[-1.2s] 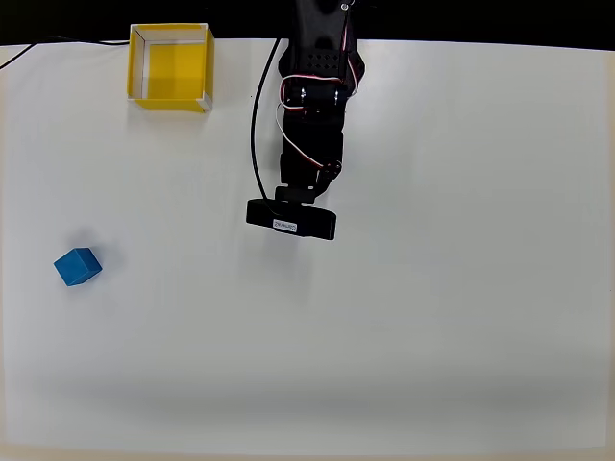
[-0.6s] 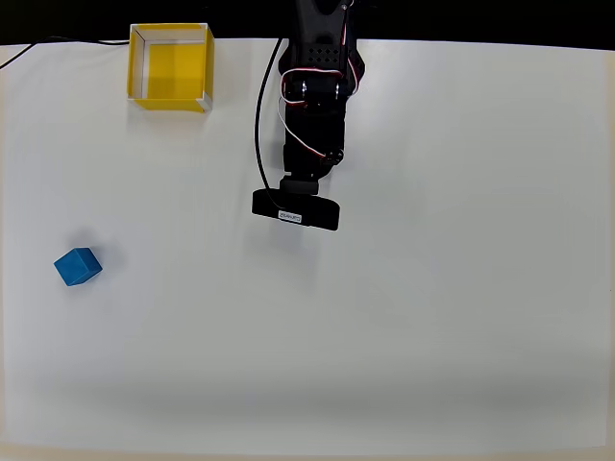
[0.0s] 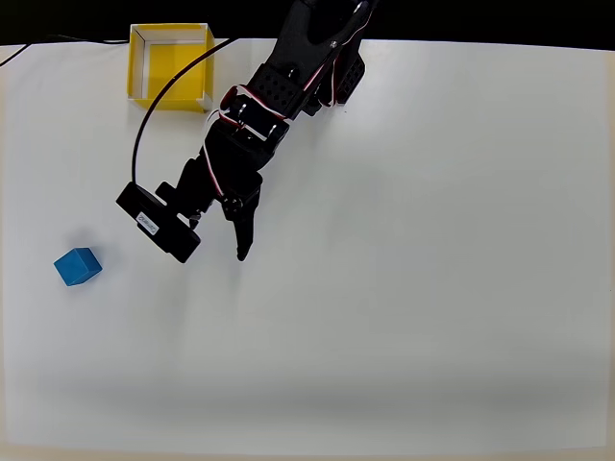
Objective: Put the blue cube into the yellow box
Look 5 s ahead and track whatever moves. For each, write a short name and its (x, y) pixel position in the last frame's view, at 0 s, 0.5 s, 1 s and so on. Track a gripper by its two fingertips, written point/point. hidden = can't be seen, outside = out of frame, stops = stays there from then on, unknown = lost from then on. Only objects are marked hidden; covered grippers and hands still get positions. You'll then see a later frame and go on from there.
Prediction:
blue cube: (78, 266) (78, 266) (78, 266) (76, 265) (73, 264) (72, 263) (73, 261) (113, 217) (109, 135) (119, 69) (140, 73)
gripper: (203, 232)/(241, 259) (84, 206)/(114, 262) (56, 227)/(84, 283) (53, 244)/(80, 296) (56, 252)/(79, 294) (53, 263)/(67, 285) (62, 258)/(75, 278) (111, 219)/(124, 241) (94, 110)/(100, 136) (119, 53)/(118, 79) (152, 59)/(150, 84)

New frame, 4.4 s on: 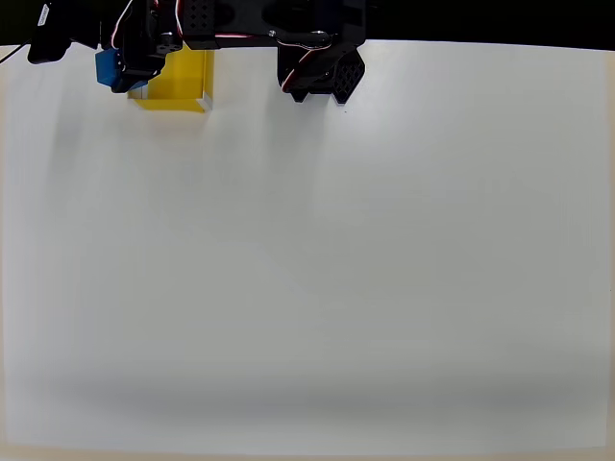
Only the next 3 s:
blue cube: (114, 68) (136, 72) (158, 76) (177, 79) stops
gripper: (112, 59)/(112, 85) (151, 58)/(150, 84) (147, 56)/(143, 81) (152, 51)/(151, 84) (170, 107)/(170, 107) (264, 215)/(264, 215) (305, 193)/(305, 193)

